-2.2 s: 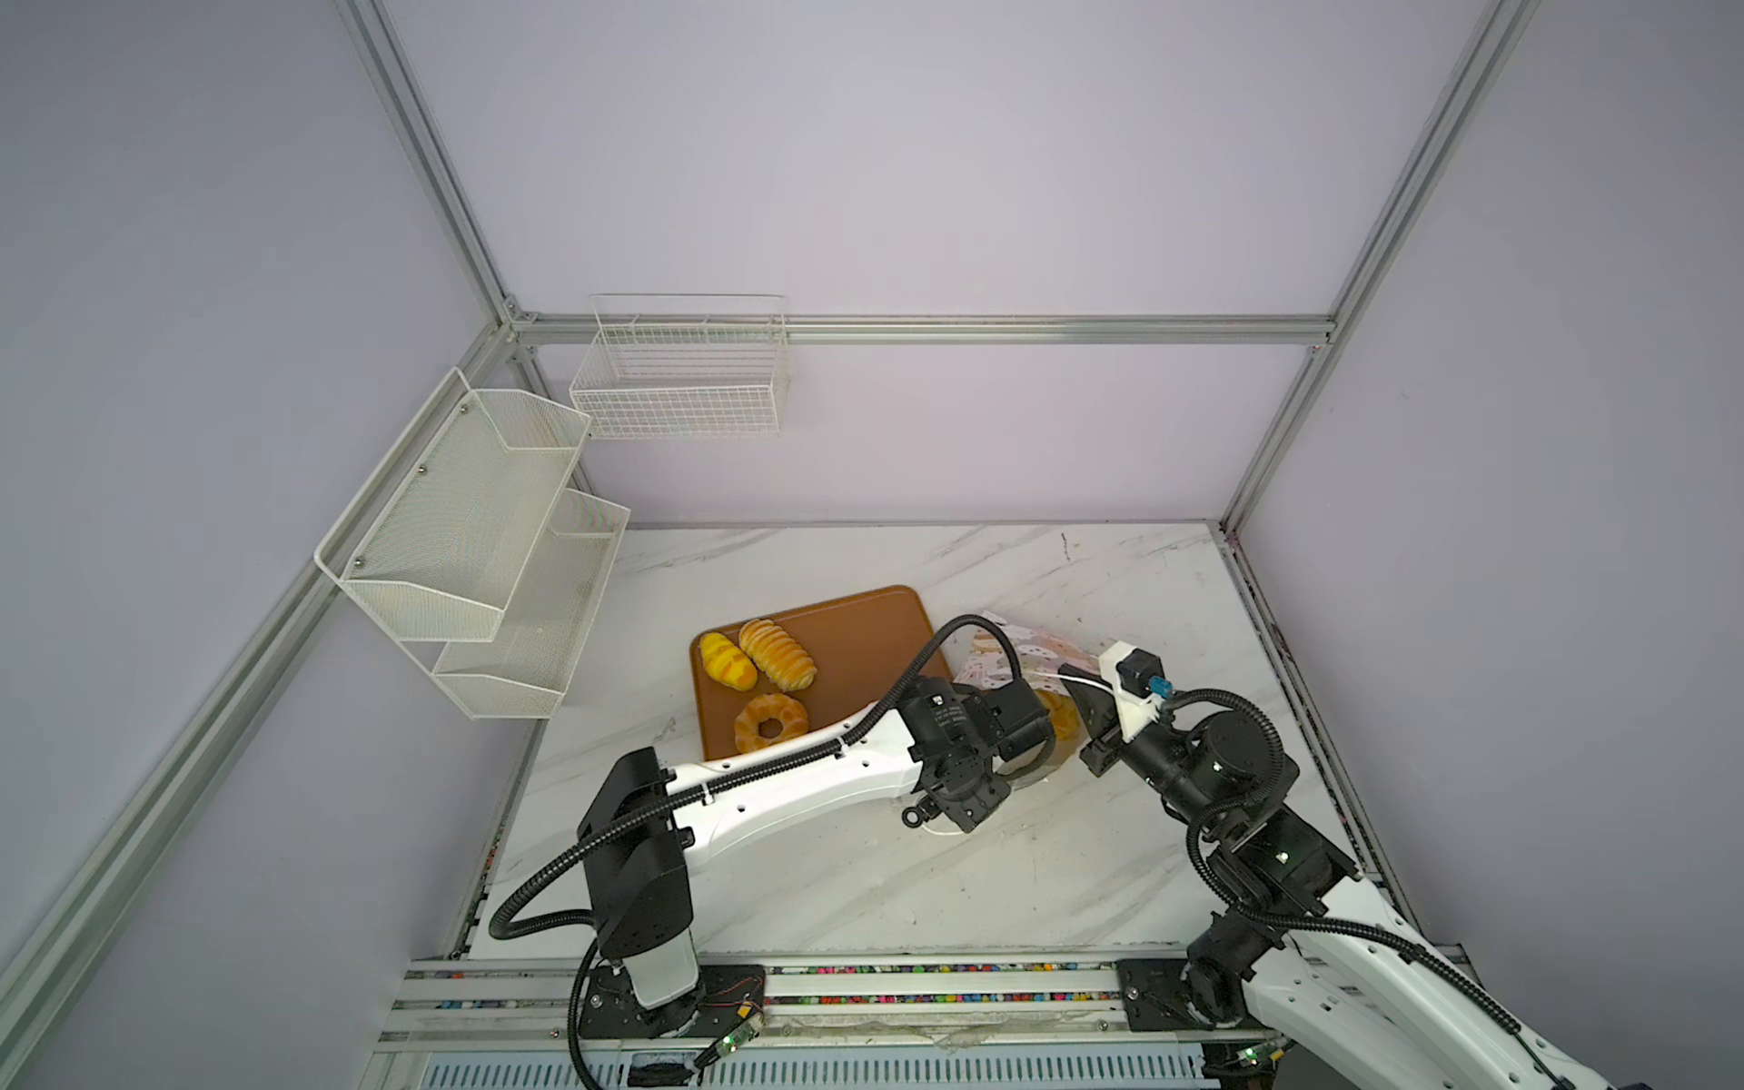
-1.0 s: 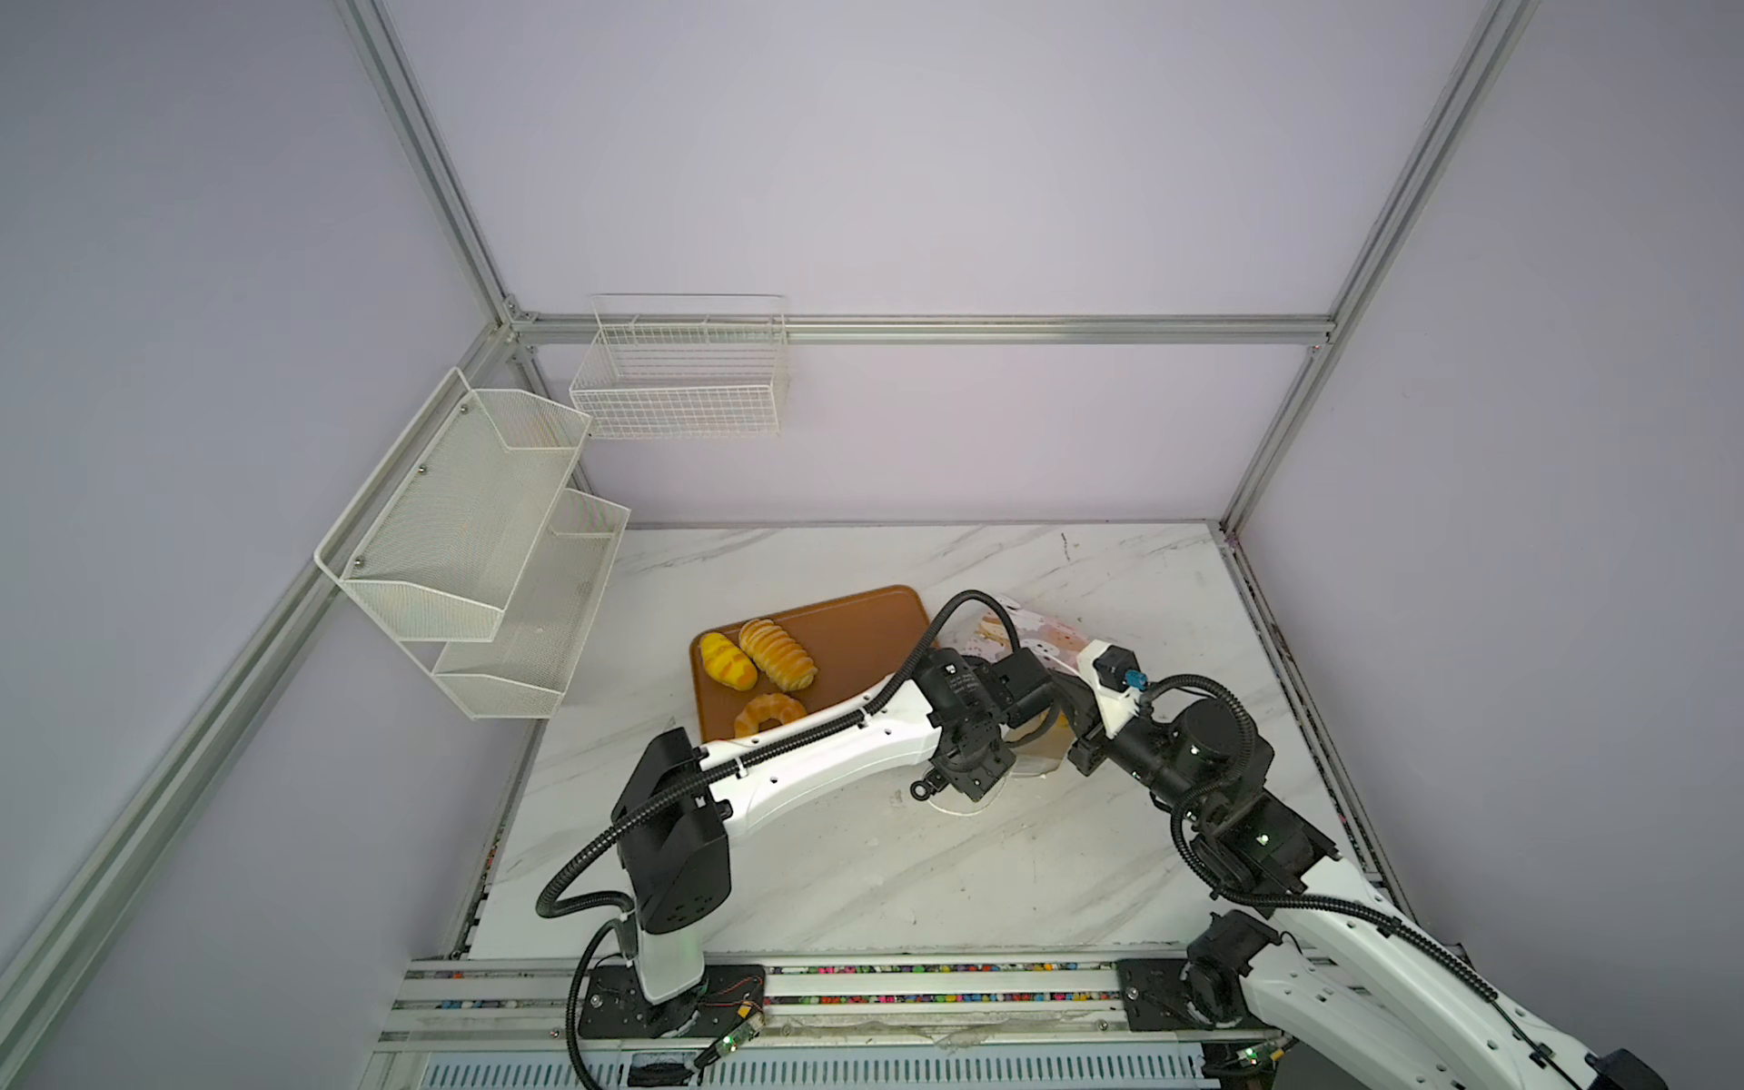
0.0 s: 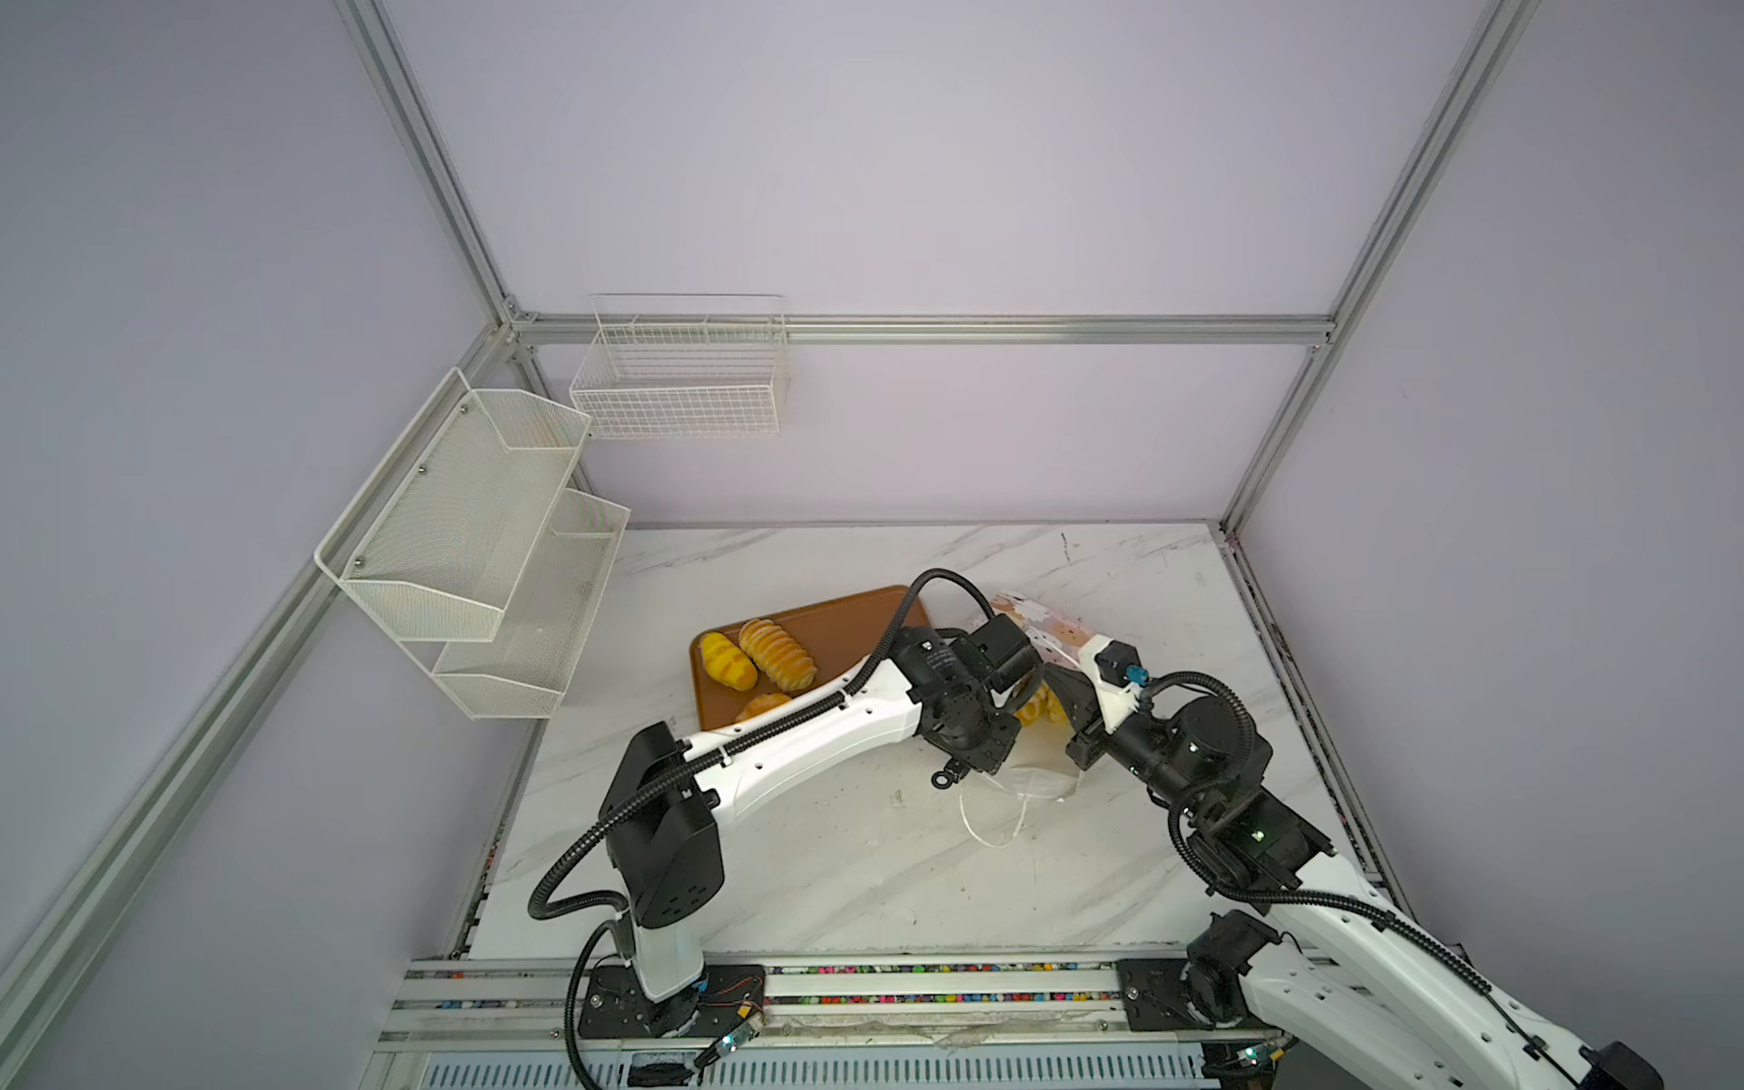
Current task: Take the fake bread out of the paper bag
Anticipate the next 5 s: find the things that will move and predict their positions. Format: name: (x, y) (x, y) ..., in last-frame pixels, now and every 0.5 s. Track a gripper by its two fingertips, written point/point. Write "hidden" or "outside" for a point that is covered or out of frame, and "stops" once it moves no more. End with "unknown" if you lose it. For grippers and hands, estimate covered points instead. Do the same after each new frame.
white paper bag: (1038, 695) (1035, 697) (1030, 692) (1030, 683) (1028, 678) (1023, 673) (1018, 670) (1017, 668) (1008, 665) (997, 662) (989, 659)
ridged bread loaf: (1036, 706) (1029, 705) (1023, 698) (1020, 694) (1023, 704) (1022, 713) (1019, 717) hidden hidden hidden (984, 695)
robot's left gripper: (976, 744)/(991, 751) (961, 747)/(976, 754) (942, 741)/(956, 750) (922, 738)/(936, 749) (906, 737)/(920, 748) (914, 758)/(933, 776) (928, 754)/(950, 780) (945, 760)/(971, 789) (957, 761)/(985, 791) (954, 768)/(982, 798) (951, 777)/(969, 796)
robot's right gripper: (1042, 669)/(1042, 669) (1037, 668)/(1037, 668) (1043, 657)/(1043, 657) (1044, 616)/(1044, 616) (1045, 597)/(1045, 597) (1035, 603)/(1036, 603) (1030, 607)/(1030, 607) stops

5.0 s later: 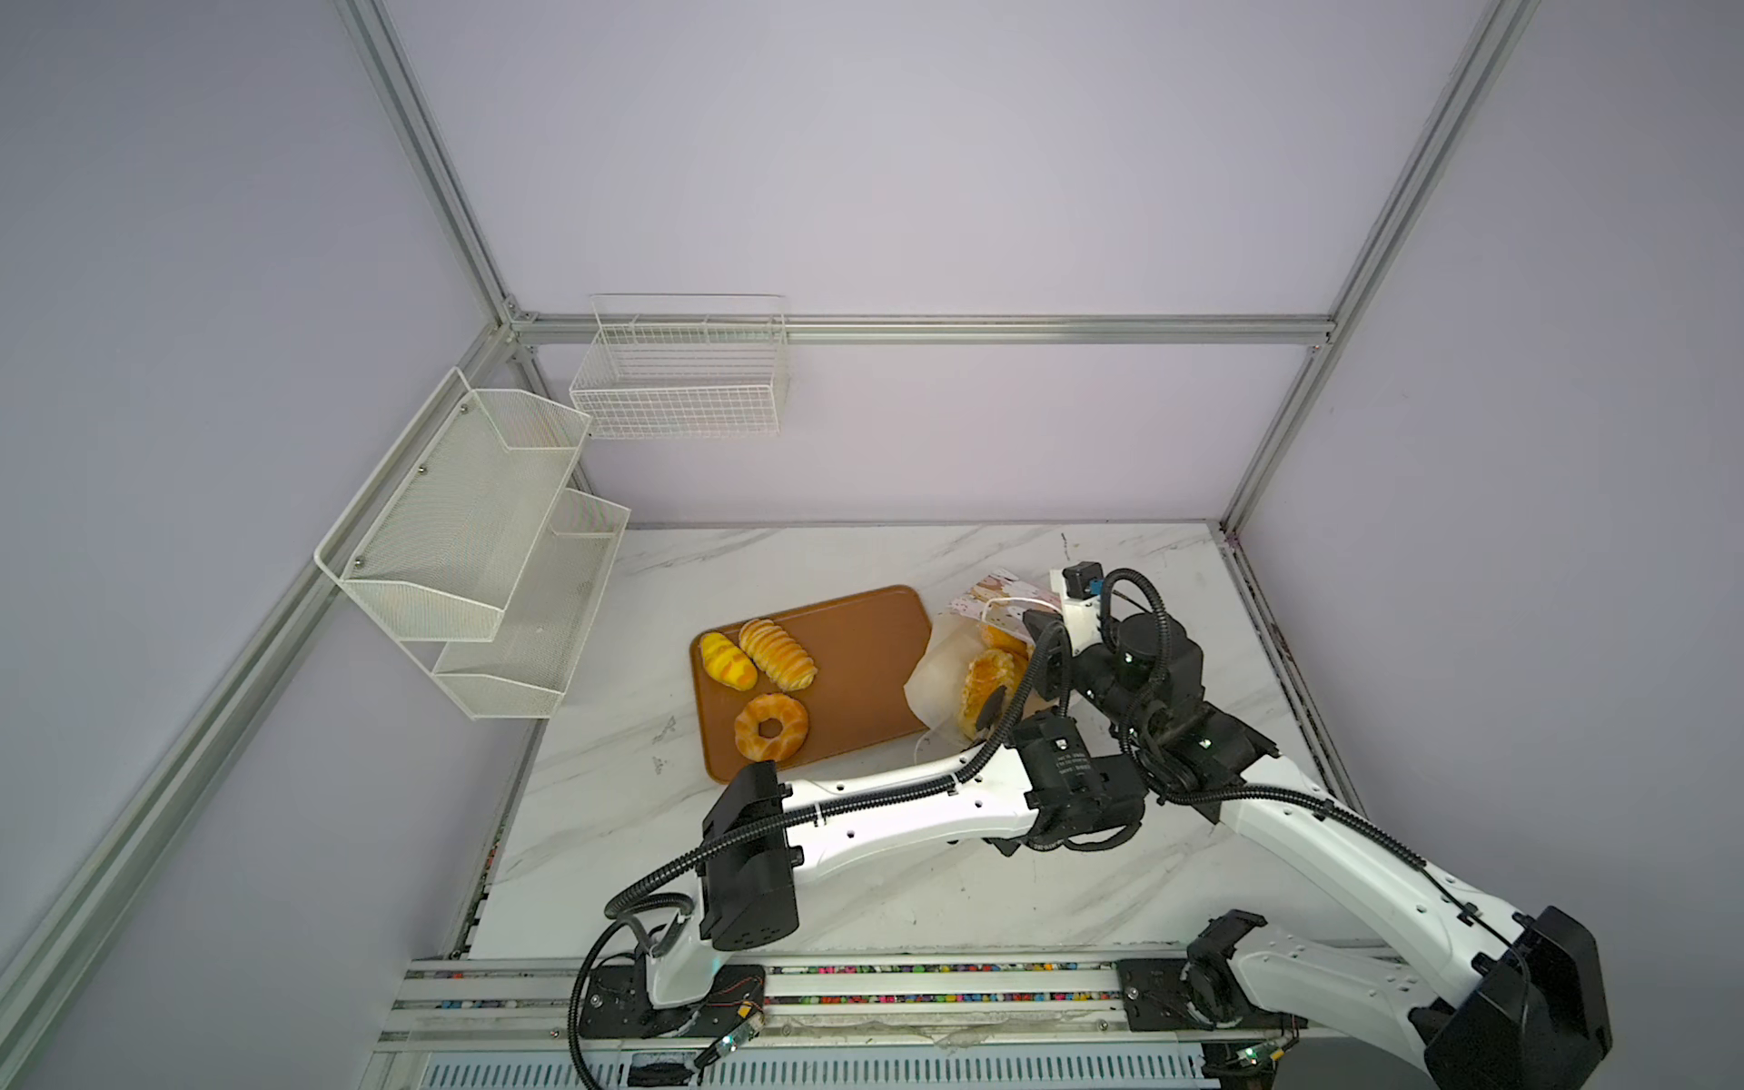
white paper bag: (989, 659) (997, 662) (1006, 657) (1008, 638) (1008, 622) (1018, 609) (1027, 597) (1014, 635) (1044, 638) (1038, 632) (1057, 602)
ridged bread loaf: (984, 695) (970, 662) (992, 649) (970, 616) (935, 611) (909, 614) (899, 619) (877, 619) stops
yellow croissant: (1003, 651) (1000, 649) (1011, 649) (1006, 654) hidden hidden (1030, 616) (1014, 662) (1027, 665) (1033, 662) (1044, 643)
long golden bread roll: hidden hidden hidden hidden hidden hidden (1055, 608) hidden (1055, 638) (1049, 654) (1071, 619)
robot's left gripper: (951, 777)/(969, 796) (935, 751)/(951, 764) (931, 736)/(948, 748) (909, 702)/(926, 711) (868, 693)/(884, 697) (843, 701)/(857, 701) (855, 681)/(866, 678) (823, 683)/(834, 678) (808, 687)/(819, 683) (796, 673)/(808, 669) (786, 671)/(805, 666)
robot's right gripper: (1025, 613)/(1025, 613) (1027, 611)/(1028, 611) (1028, 601)/(1028, 601) (1021, 579)/(1021, 579) (997, 585)/(997, 585) (1006, 566)/(1006, 566) (1037, 536)/(1037, 536) (1064, 517)/(1064, 517) (1065, 528)/(1065, 528) (1070, 522)/(1070, 522) (1081, 492)/(1081, 491)

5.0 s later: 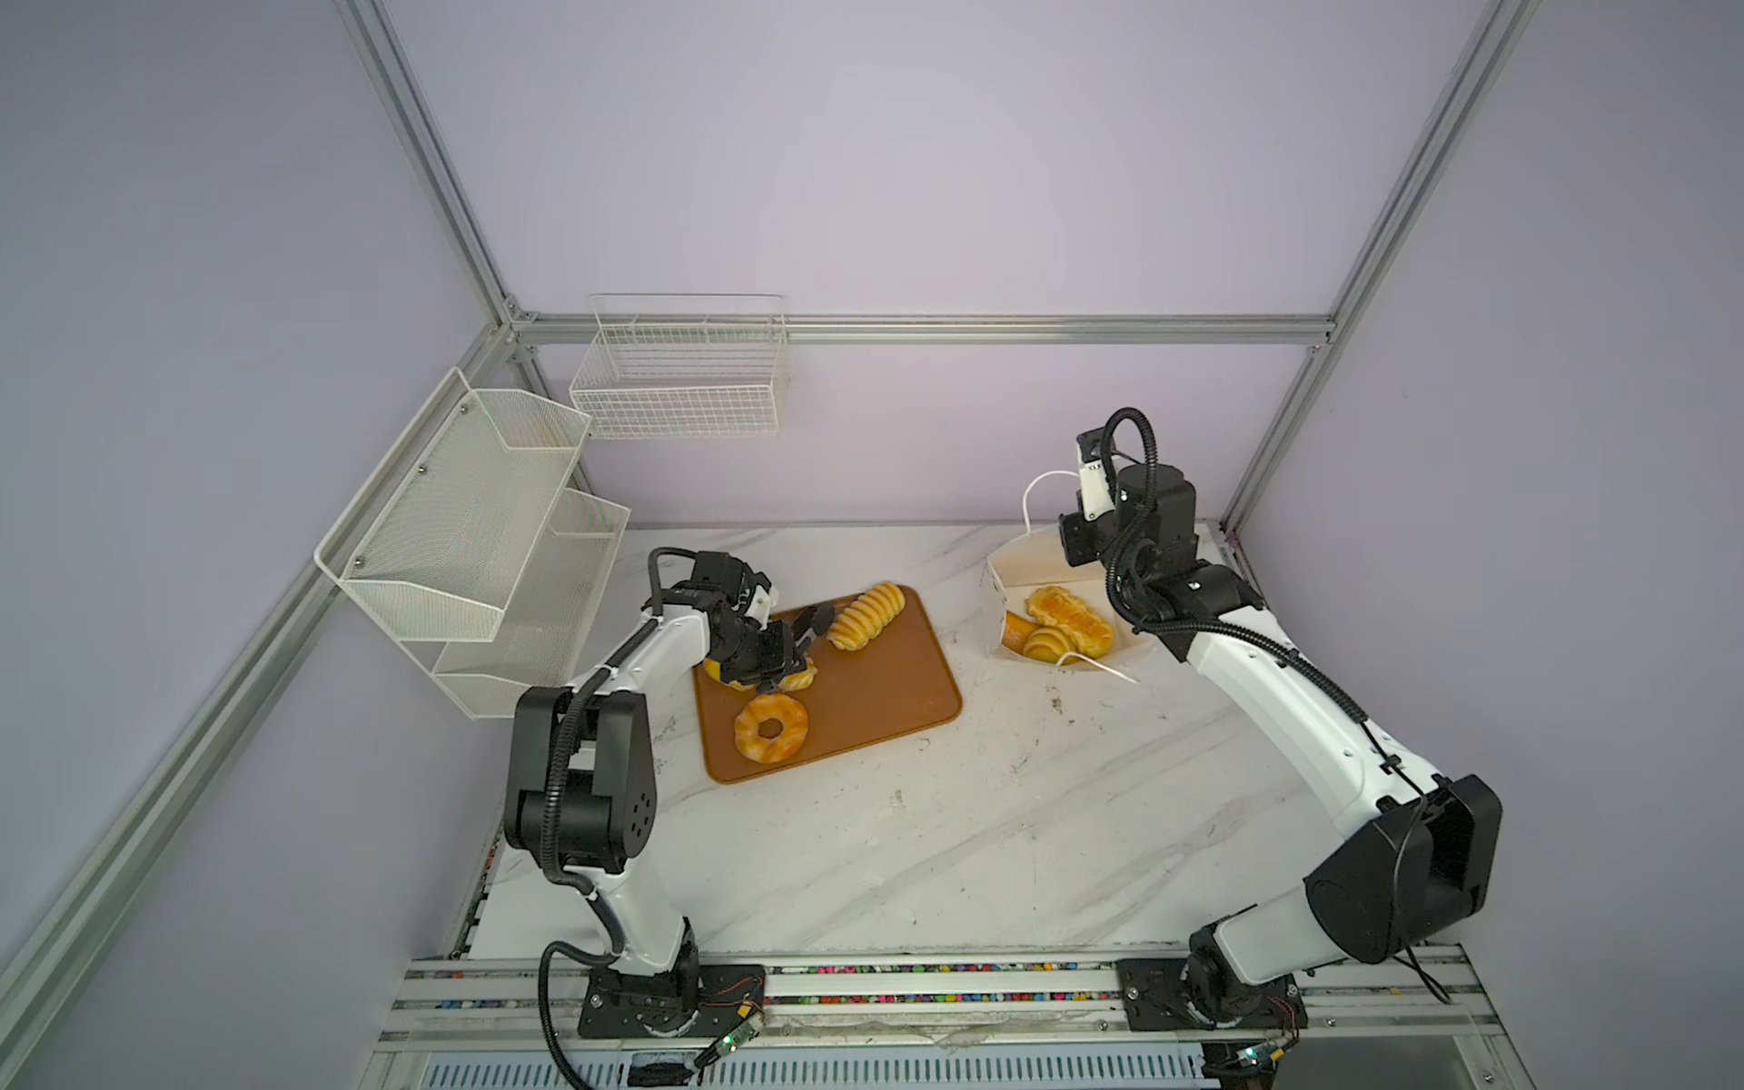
white paper bag: (1057, 602) (1059, 613) (1059, 625) (1050, 645) (1041, 670) (1027, 687) stops
yellow croissant: (1044, 643) (1045, 649) (1046, 655) (1036, 668) (1030, 681) (1022, 687) (1022, 679) hidden (1030, 689) stops
long golden bread roll: (1071, 619) (1075, 631) (1078, 643) (1075, 654) hidden hidden (1063, 698) (1060, 698) hidden hidden (1066, 691)
robot's left gripper: (786, 671)/(805, 666) (776, 643)/(792, 641) (779, 634)/(794, 633) (875, 629)/(890, 636) (899, 719)/(914, 730) (907, 782)/(922, 796) (931, 758)/(950, 780) (940, 720)/(962, 750) (948, 712)/(970, 743) stops
robot's right gripper: (1081, 492)/(1081, 491) (1074, 539)/(1074, 539) (1074, 578)/(1074, 578) (1068, 593)/(1068, 593) (1059, 621)/(1059, 621) (1030, 647)/(1030, 647) (1034, 635)/(1034, 635) (1033, 637)/(1033, 637) (1030, 638)/(1030, 638) (1033, 632)/(1033, 632) (1040, 625)/(1040, 625)

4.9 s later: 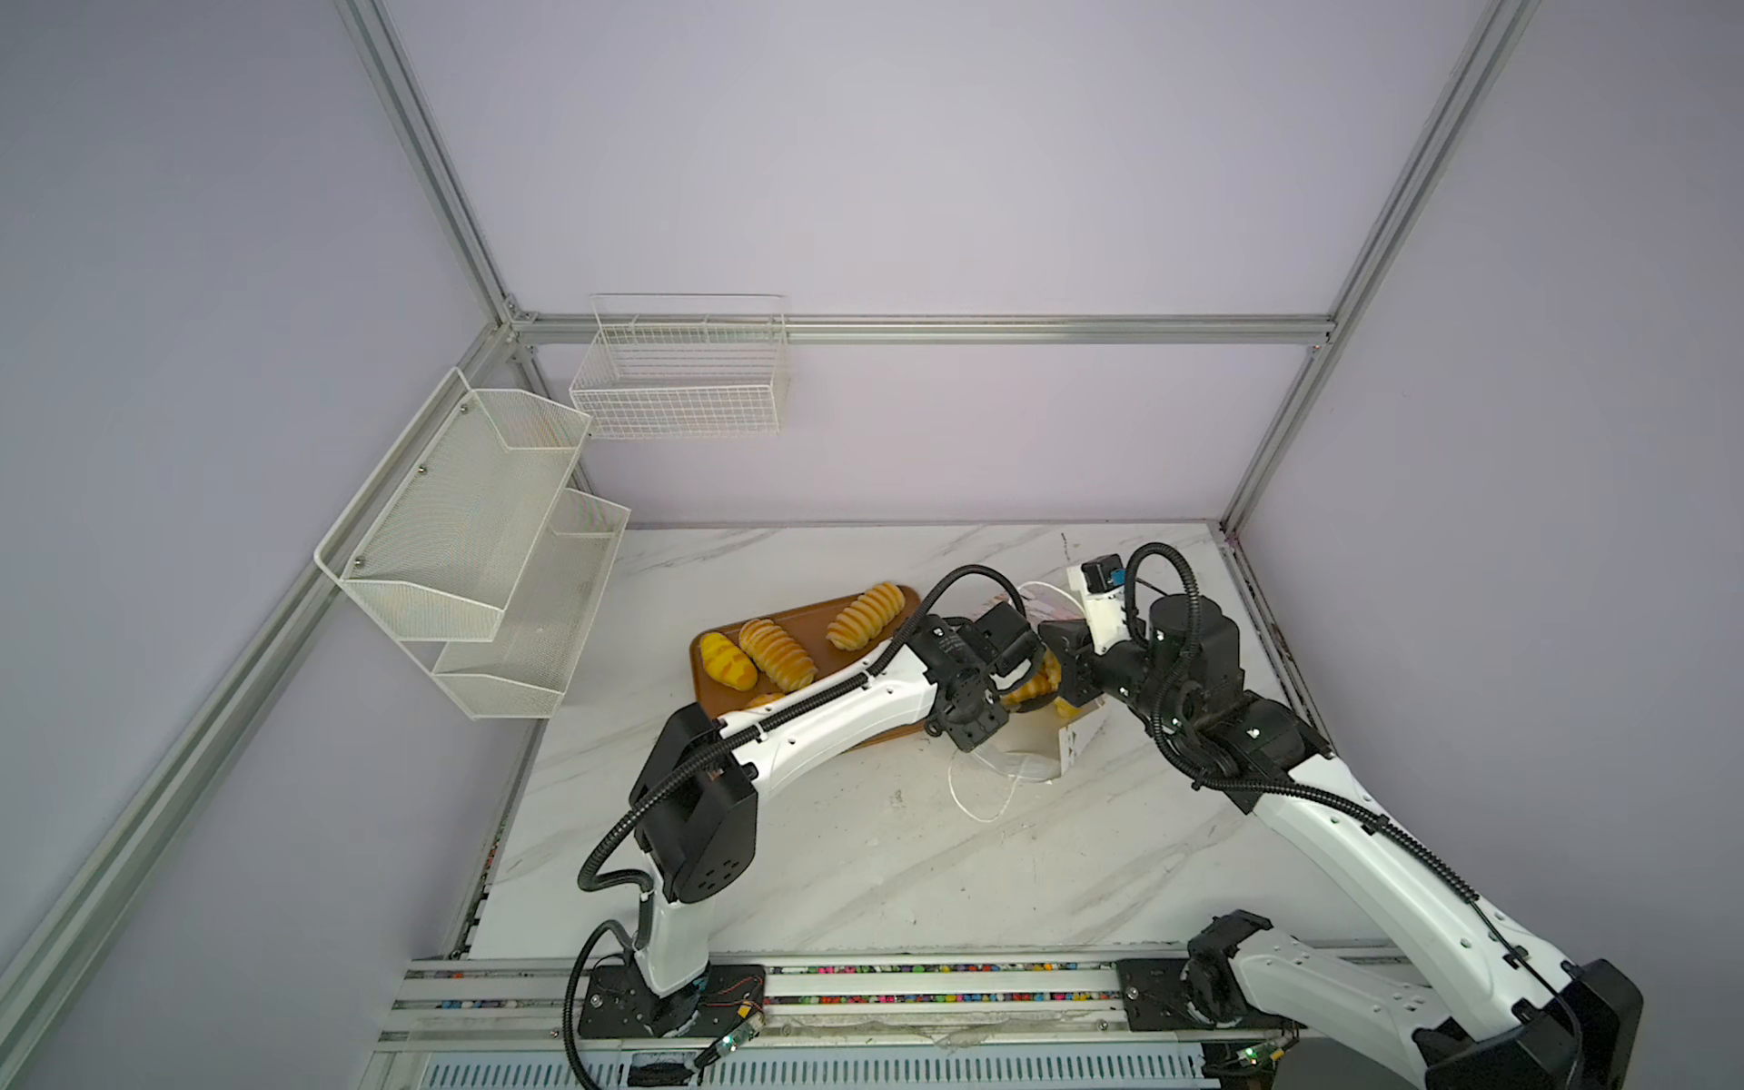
white paper bag: (1030, 684) (1025, 681) (1030, 681) (1030, 679) (1033, 676) (1033, 660) (1033, 646) (1031, 649) (1029, 652) (1024, 659) (1018, 673)
yellow croissant: (1033, 684) (1033, 687) (1035, 687) (1033, 666) (1002, 655) (947, 641) (882, 640) hidden hidden hidden (900, 628)
robot's left gripper: (956, 701)/(978, 728) (946, 713)/(967, 741) (953, 715)/(975, 742) (953, 716)/(964, 730) (921, 716)/(933, 731) (878, 722)/(891, 737) (806, 748)/(822, 760) (840, 753)/(857, 761) (858, 737)/(872, 742) (869, 710)/(883, 714) (858, 707)/(883, 713)
robot's right gripper: (1038, 626)/(1038, 626) (1043, 623)/(1043, 623) (1037, 627)/(1037, 626) (1035, 630)/(1035, 630) (1037, 623)/(1037, 623) (1044, 612)/(1044, 612) (1052, 608)/(1052, 608) (1061, 604)/(1062, 604) (1063, 603)/(1063, 602) (1064, 601)/(1064, 601) (1049, 612)/(1049, 612)

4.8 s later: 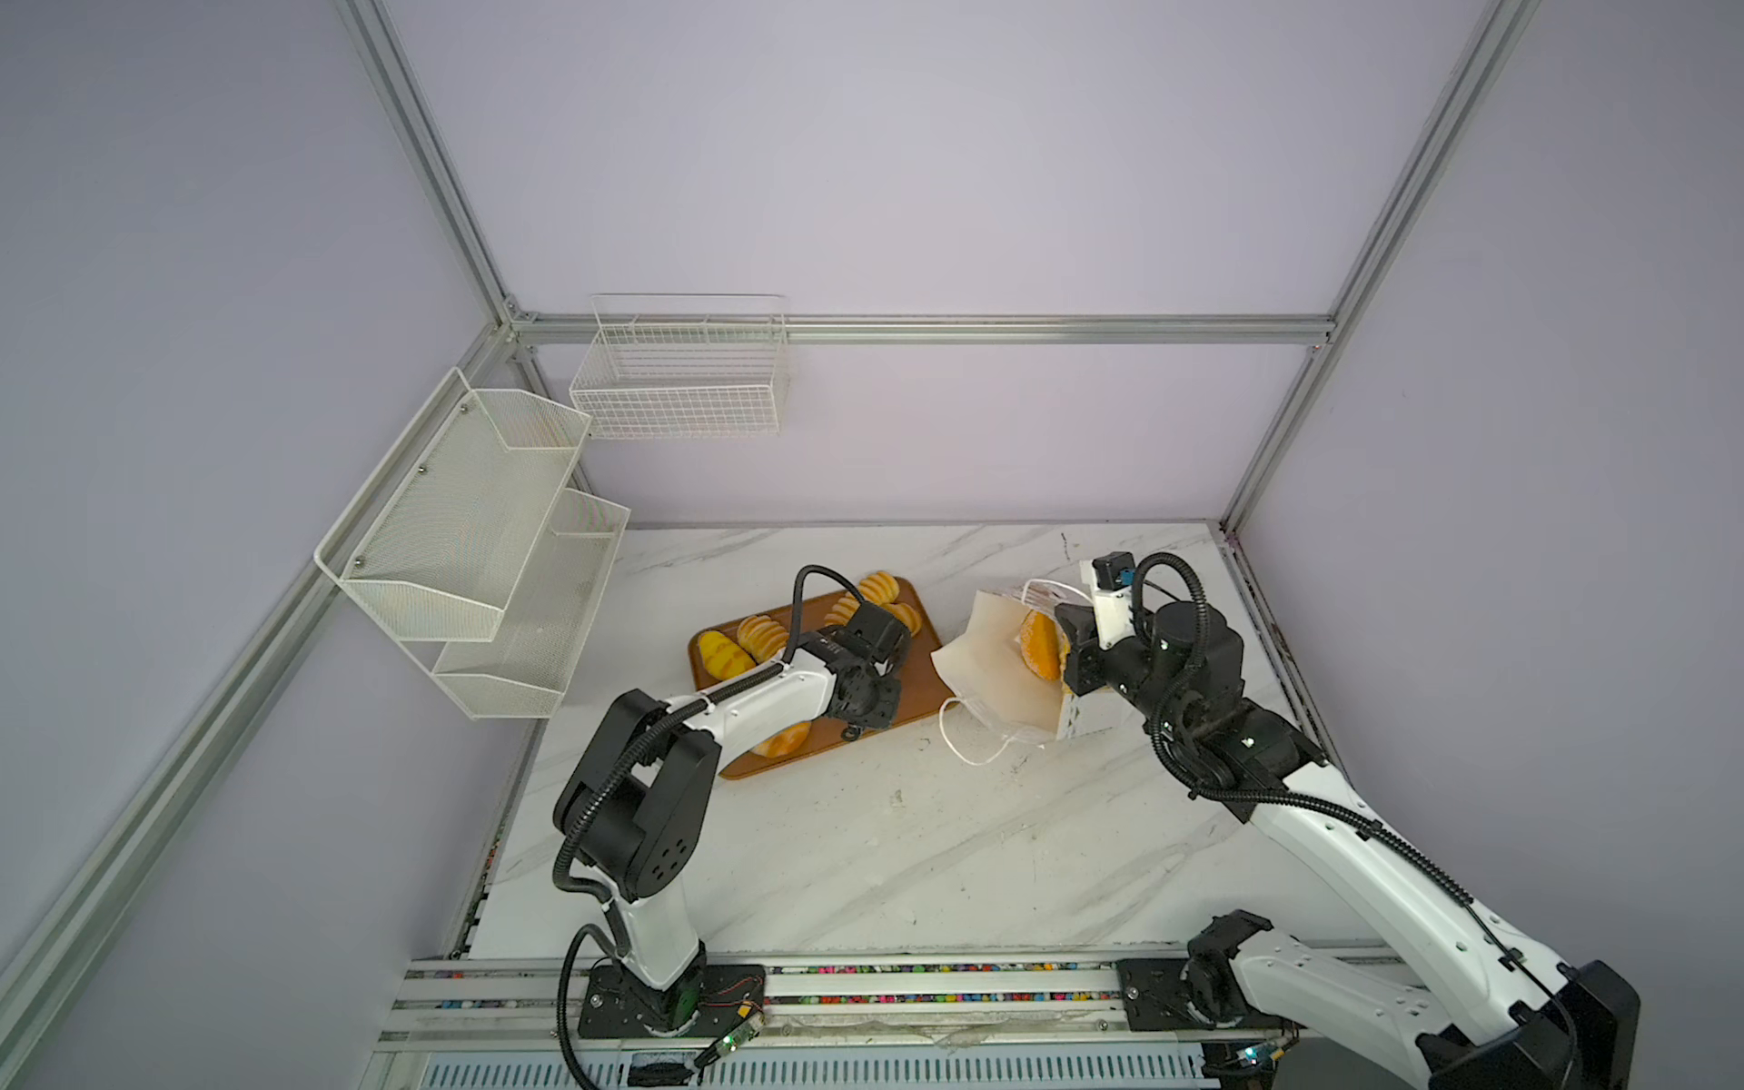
yellow croissant: (897, 627) (905, 629) (898, 633) (892, 644) (875, 666) (861, 673) (827, 669) (860, 698) (882, 681) stops
robot's left gripper: (862, 704)/(882, 709) (856, 703)/(883, 710) (847, 699)/(875, 707) (838, 720)/(864, 728) (810, 752)/(833, 758) (808, 765)/(826, 770) (773, 760)/(791, 762) (764, 744)/(781, 743) (800, 755)/(816, 760) (807, 741)/(827, 765) (815, 712)/(822, 741)

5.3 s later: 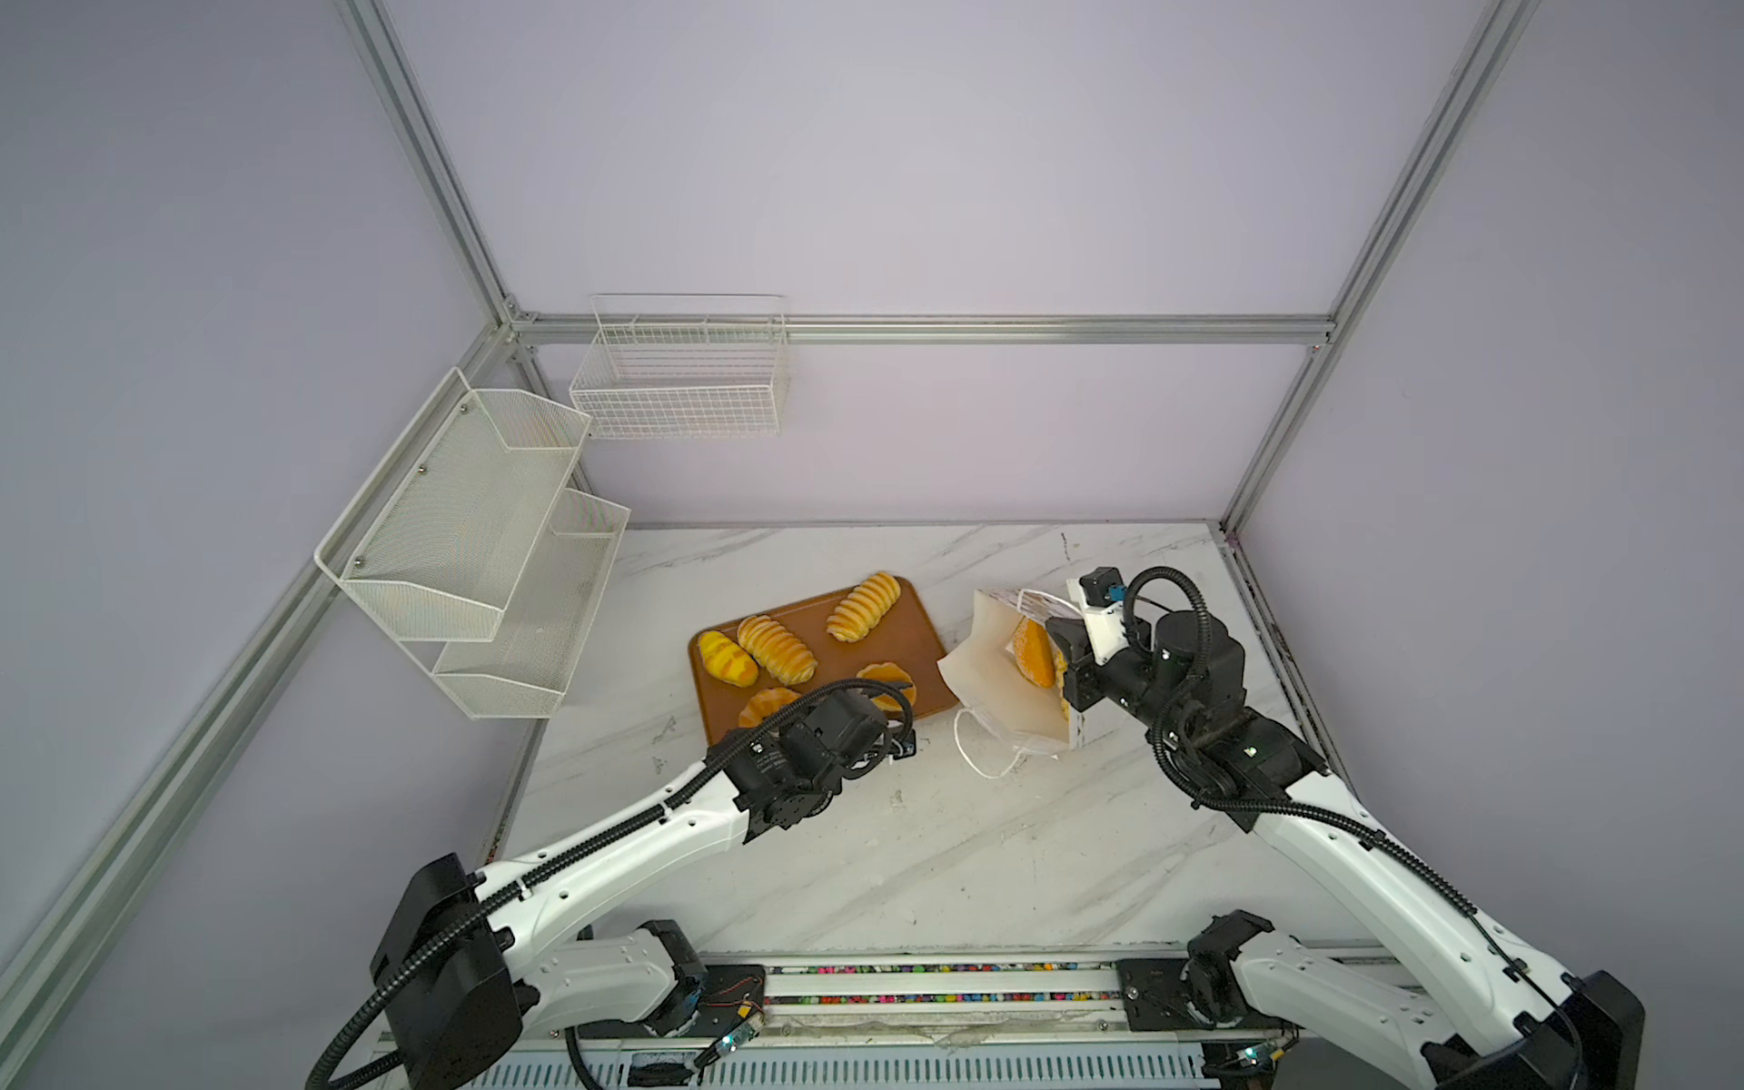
yellow croissant: (886, 684) (886, 684) (881, 677) (882, 676) (896, 626) (913, 564) (908, 596) (903, 628) (897, 643) stops
robot's left gripper: (816, 710)/(817, 739) (808, 695)/(806, 723) (809, 703)/(807, 723) (807, 718)/(809, 733) (820, 700)/(831, 712) (875, 660)/(887, 661) (903, 691)/(912, 685) (884, 705)/(891, 697) (842, 751)/(863, 738) (817, 748)/(844, 738) (815, 694)/(831, 694)
robot's right gripper: (1048, 621)/(1048, 621) (1047, 622)/(1047, 621) (1044, 623)/(1044, 623) (1048, 621)/(1048, 621) (1053, 616)/(1053, 616) (1060, 610)/(1061, 610) (1061, 611)/(1061, 611) (1061, 611)/(1061, 611) (1061, 611)/(1061, 611) (1060, 610)/(1060, 610) (1072, 594)/(1072, 594)

